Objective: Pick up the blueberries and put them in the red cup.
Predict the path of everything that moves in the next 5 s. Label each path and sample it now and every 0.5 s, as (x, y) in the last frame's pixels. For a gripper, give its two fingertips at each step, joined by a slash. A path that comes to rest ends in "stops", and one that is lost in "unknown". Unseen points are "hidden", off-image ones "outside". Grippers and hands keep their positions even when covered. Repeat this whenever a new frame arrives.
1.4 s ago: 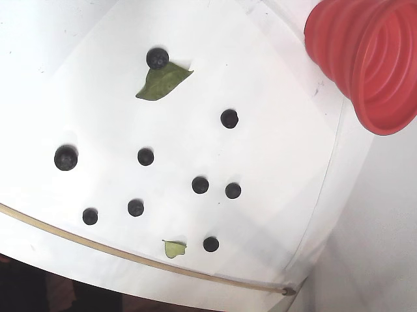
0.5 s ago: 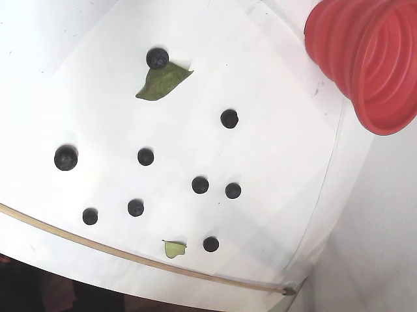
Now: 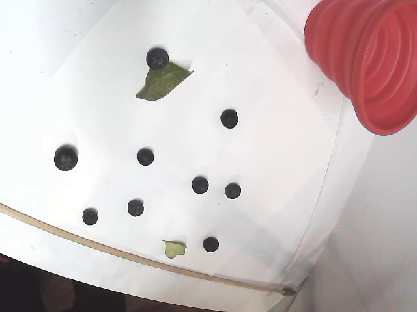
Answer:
black gripper with pink fingertips: outside outside outside outside outside outside outside outside (233, 311)/(251, 311) (210, 283)/(231, 284) (205, 261)/(228, 265)

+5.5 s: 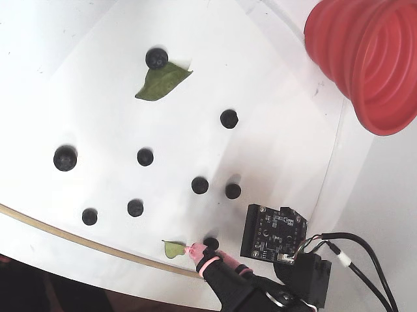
blueberry: (200, 185) (200, 185) (200, 185) (200, 185) (200, 185) (200, 185) (198, 184) (196, 183) (197, 184) (204, 189) (215, 200)
black gripper with pink fingertips: (194, 246)/(217, 252) (197, 221)/(221, 230) (201, 197)/(224, 208) (190, 189)/(214, 200) (188, 183)/(212, 195) (186, 177)/(210, 190) (184, 173)/(207, 186) (182, 176)/(204, 188) (182, 177)/(203, 189) (189, 183)/(210, 192) (199, 194)/(220, 201)

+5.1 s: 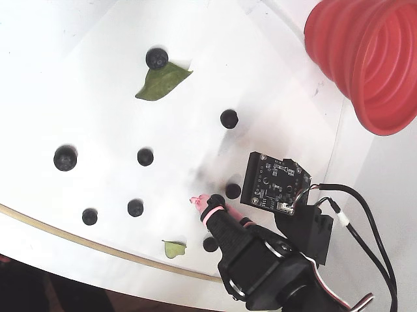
blueberry: (217, 202) (233, 223) (257, 215) (293, 194) (329, 172) hidden hidden hidden hidden hidden hidden
black gripper with pink fingertips: (201, 196)/(222, 203) (218, 218)/(238, 223) (242, 209)/(262, 216) (279, 187)/(298, 196) (317, 165)/(334, 176) (354, 144)/(366, 160) (390, 123)/(395, 146) (381, 118)/(390, 141) (371, 114)/(385, 136) (341, 156)/(363, 173) (295, 197)/(320, 207)

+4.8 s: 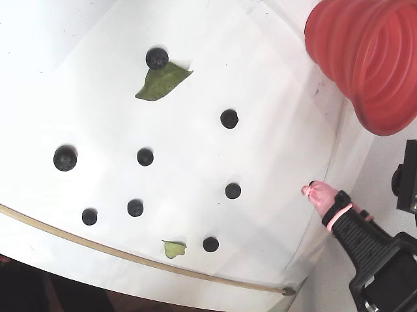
black gripper with pink fingertips: (313, 183)/(338, 197) (268, 218)/(293, 222) (251, 213)/(277, 218) (234, 208)/(261, 214) (222, 195)/(248, 202) (212, 177)/(239, 186) (214, 150)/(241, 162) (218, 125)/(245, 140) (218, 112)/(243, 128) (218, 106)/(242, 123) (221, 103)/(244, 118)

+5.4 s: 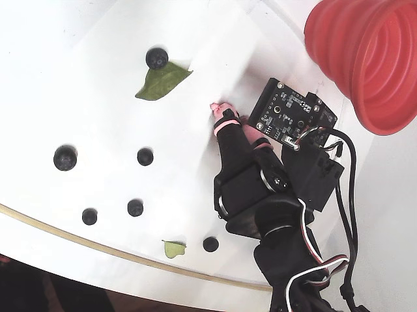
blueberry: (230, 119) hidden hidden hidden hidden hidden hidden (335, 165) (367, 144) (376, 127) hidden
black gripper with pink fingertips: (223, 105)/(243, 117) (220, 121)/(239, 132) (216, 137)/(235, 148) (212, 153)/(231, 163) (236, 158)/(255, 168) (260, 163)/(278, 173) (283, 168)/(301, 177) (330, 146)/(345, 162) (366, 127)/(376, 146) (387, 108)/(393, 132) (392, 100)/(397, 131)

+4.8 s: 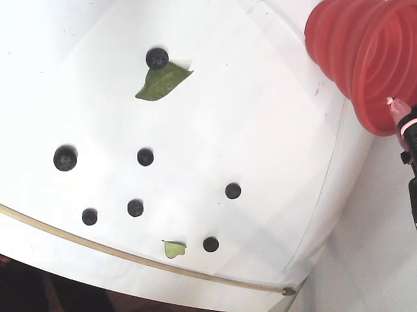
black gripper with pink fingertips: (396, 99)/(400, 130) (385, 101)/(392, 131) (366, 128)/(384, 151) (316, 138)/(342, 153) (267, 149)/(300, 155) (223, 151)/(262, 151) (186, 141)/(231, 141) (157, 129)/(203, 133) (149, 108)/(194, 114) (141, 87)/(185, 95) (134, 70)/(178, 79)

